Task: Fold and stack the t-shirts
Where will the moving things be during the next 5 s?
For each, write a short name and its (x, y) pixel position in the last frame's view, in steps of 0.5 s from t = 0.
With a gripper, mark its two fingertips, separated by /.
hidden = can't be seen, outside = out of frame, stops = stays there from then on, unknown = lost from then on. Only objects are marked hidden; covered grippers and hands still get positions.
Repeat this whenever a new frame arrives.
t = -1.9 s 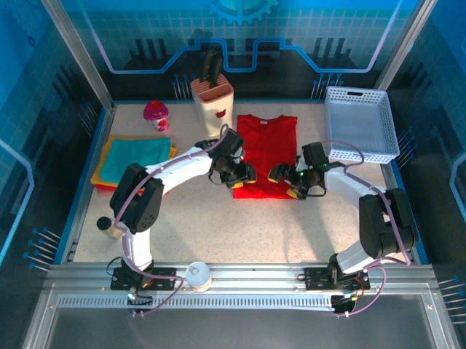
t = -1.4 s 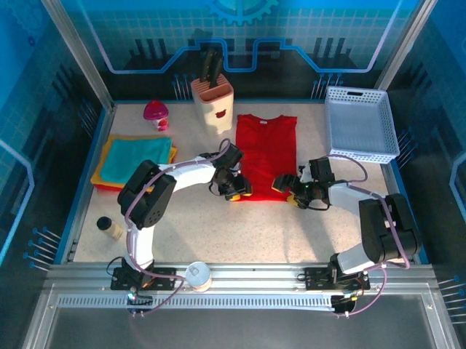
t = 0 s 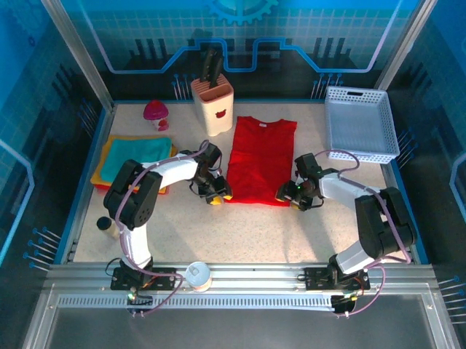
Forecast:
red t-shirt: (261, 162) (261, 162) (261, 162) (261, 172) (263, 188) (265, 186) (265, 179) (266, 175) (266, 173) stops
robot's left gripper: (212, 197)/(221, 197) (216, 196)/(222, 196) (221, 194)/(222, 194) (218, 203)/(218, 203) (223, 223)/(224, 223) (229, 198)/(230, 198) (227, 170)/(227, 170) (229, 157)/(230, 157) (227, 152)/(227, 152) (230, 149)/(230, 148) (212, 143)/(224, 141)
robot's right gripper: (282, 197)/(293, 204) (280, 197)/(290, 202) (284, 197)/(284, 198) (289, 204)/(289, 205) (299, 222)/(299, 222) (300, 209)/(300, 209) (298, 179)/(299, 180) (295, 166)/(295, 166) (292, 156)/(292, 156) (288, 152)/(289, 152) (286, 138)/(299, 152)

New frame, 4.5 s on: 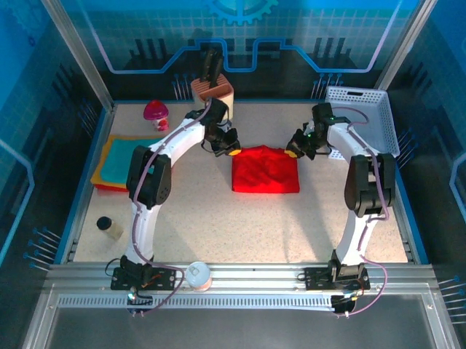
robot's left gripper: (230, 148)/(230, 148) (212, 143)/(224, 141) (237, 165)/(249, 164) (238, 179)/(249, 178) (225, 179)/(236, 176) (233, 141)/(244, 138) (235, 153)/(246, 149) (221, 154)/(230, 149) (209, 157)/(221, 154) (214, 162)/(229, 164) (216, 164)/(230, 168)
robot's right gripper: (288, 152)/(289, 152) (286, 139)/(299, 152) (271, 155)/(284, 171) (268, 170)/(278, 185) (276, 170)/(284, 185) (276, 136)/(284, 153) (263, 138)/(270, 154) (275, 136)/(279, 153) (278, 133)/(285, 151) (285, 151)/(299, 167) (292, 167)/(307, 184)

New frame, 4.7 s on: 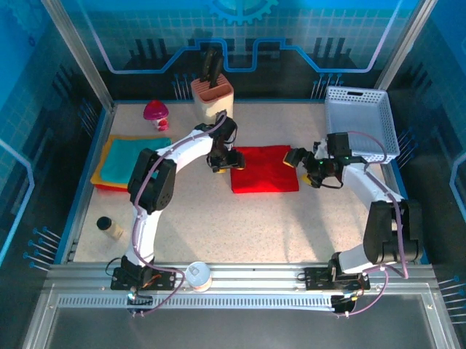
red t-shirt: (264, 170) (264, 170) (264, 170) (264, 170) (256, 170) (213, 168) (172, 161) (162, 144) (151, 145) (146, 147) (140, 148)
robot's left gripper: (216, 163)/(231, 167) (219, 165)/(233, 168) (223, 166)/(235, 168) (229, 167)/(231, 167) (222, 168)/(222, 168) (185, 152)/(186, 152) (148, 143)/(149, 143) (133, 127)/(134, 128) (123, 129)/(124, 129) (110, 131)/(111, 132) (99, 133)/(100, 134)
robot's right gripper: (288, 160)/(302, 177) (293, 169)/(307, 186) (293, 171)/(307, 188) (294, 173)/(307, 190) (295, 174)/(307, 191) (294, 176)/(306, 193) (292, 177)/(304, 194) stops

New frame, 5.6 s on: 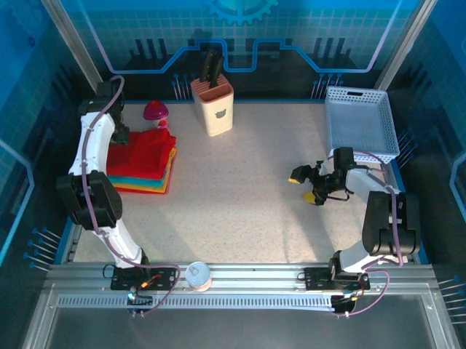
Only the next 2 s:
robot's left gripper: (79, 134)/(102, 144) (81, 133)/(113, 142) (124, 172)/(152, 173) (130, 166)/(156, 166) (136, 160)/(162, 160)
robot's right gripper: (292, 180)/(304, 196) (299, 171)/(315, 185) (318, 170)/(342, 178) (320, 173)/(344, 178) (305, 162)/(330, 162)

